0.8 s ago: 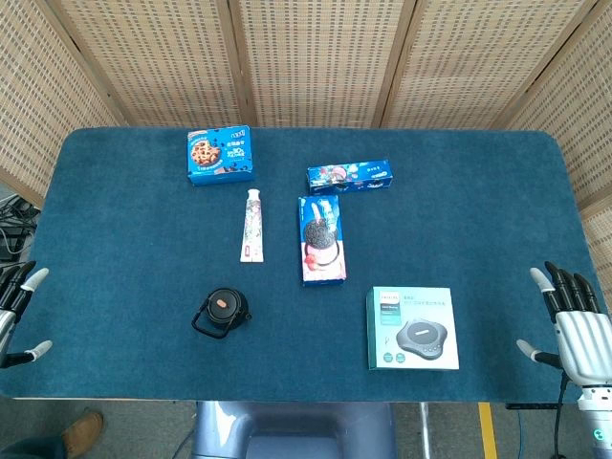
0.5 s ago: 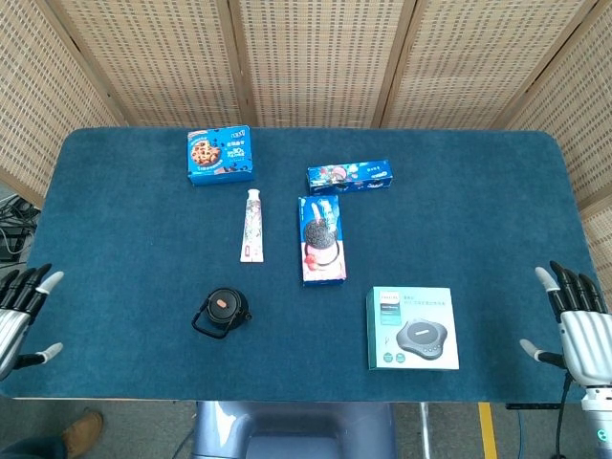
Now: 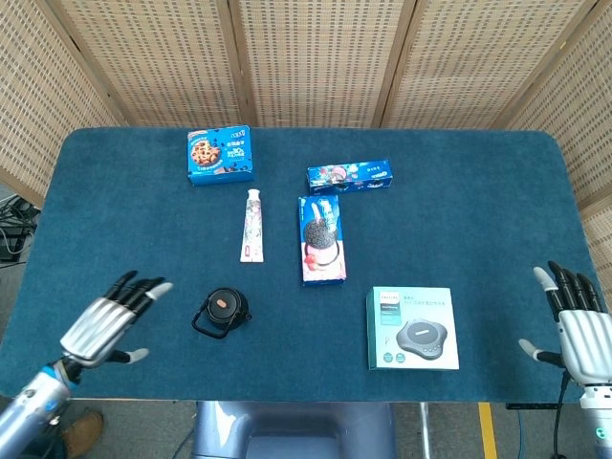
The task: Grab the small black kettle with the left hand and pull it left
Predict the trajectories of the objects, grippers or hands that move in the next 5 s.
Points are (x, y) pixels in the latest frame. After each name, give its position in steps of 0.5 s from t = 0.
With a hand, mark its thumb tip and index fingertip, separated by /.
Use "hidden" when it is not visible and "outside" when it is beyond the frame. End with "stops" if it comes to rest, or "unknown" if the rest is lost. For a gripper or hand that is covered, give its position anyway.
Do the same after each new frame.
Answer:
small black kettle: (223, 312) (223, 312) (223, 312) (223, 313) (224, 314) (223, 314) (220, 314) (215, 317) (204, 324) (193, 326) (182, 320)
left robot hand: (147, 352)/(171, 285) (196, 360)/(220, 318) (201, 364)/(222, 326) (201, 372)/(221, 334) (201, 377)/(221, 340) (199, 376)/(219, 344) (196, 368)/(209, 345) (194, 362)/(192, 349) (196, 351)/(184, 345) (198, 346)/(173, 339) (191, 328)/(163, 335)

